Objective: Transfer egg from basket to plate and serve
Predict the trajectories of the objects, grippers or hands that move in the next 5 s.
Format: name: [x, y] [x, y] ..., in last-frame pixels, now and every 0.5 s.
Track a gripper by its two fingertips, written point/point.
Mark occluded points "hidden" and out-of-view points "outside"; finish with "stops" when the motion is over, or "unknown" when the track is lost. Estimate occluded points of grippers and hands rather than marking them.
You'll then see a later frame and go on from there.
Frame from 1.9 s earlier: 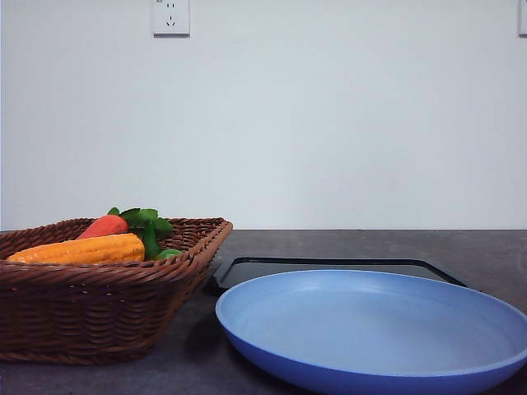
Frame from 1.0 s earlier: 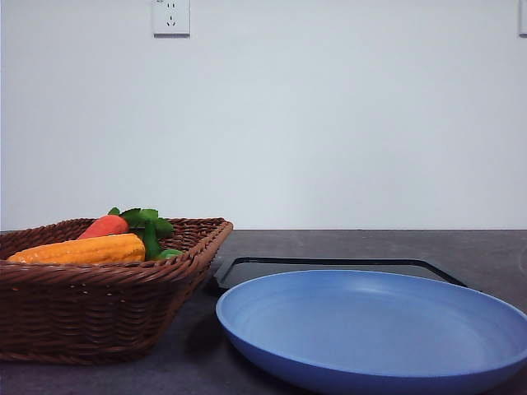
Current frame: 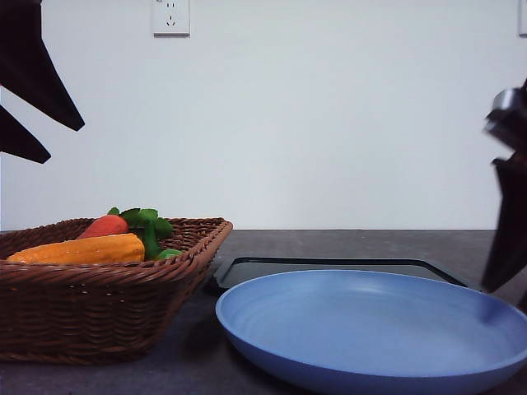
blue plate: [375, 330] [376, 327] [428, 274] [450, 241] [452, 238] [452, 238] [452, 239] [452, 239] [437, 236] [420, 253] [420, 267]
brown egg: hidden hidden hidden hidden hidden hidden hidden [123, 235] [263, 124] [353, 203] [377, 225]
left gripper: [81, 127]/[47, 160] [83, 127]/[49, 159] [108, 135]/[73, 168] [114, 242]/[87, 246] [100, 285]/[79, 276] [96, 299]/[73, 284] [96, 305]/[71, 287] [133, 259]/[106, 243] [288, 115]/[245, 125] [387, 207]/[343, 201] [408, 223]/[361, 216]
right gripper: [487, 289]/[519, 311] [475, 320]/[499, 336] outside outside outside outside outside outside outside outside outside

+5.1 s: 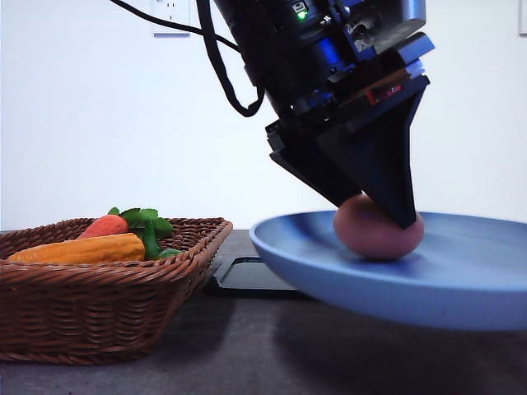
blue plate: [420, 268] [383, 254] [349, 253] [342, 262] stops
brown egg: [379, 226] [362, 236] [344, 247] [332, 257] [342, 259] stops
left gripper: [409, 224]/[362, 217] [273, 75]/[236, 62] outside outside outside [99, 59]/[92, 58] [38, 89]/[33, 92] outside outside outside outside
right gripper: outside [451, 245]/[467, 250] [425, 251]/[438, 255] [407, 259]/[429, 269] [423, 197]/[447, 210] [448, 142]/[458, 147] [462, 151]/[468, 155] [464, 154]/[469, 160] [463, 150]/[468, 157] stops

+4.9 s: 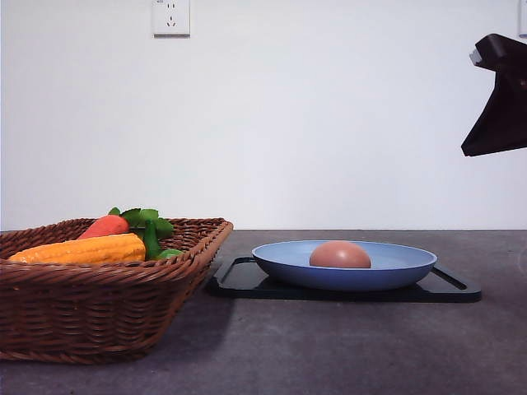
right gripper: [463, 149]/[468, 156] [463, 149]/[468, 156] [476, 114]/[480, 120] outside outside outside outside outside outside outside outside

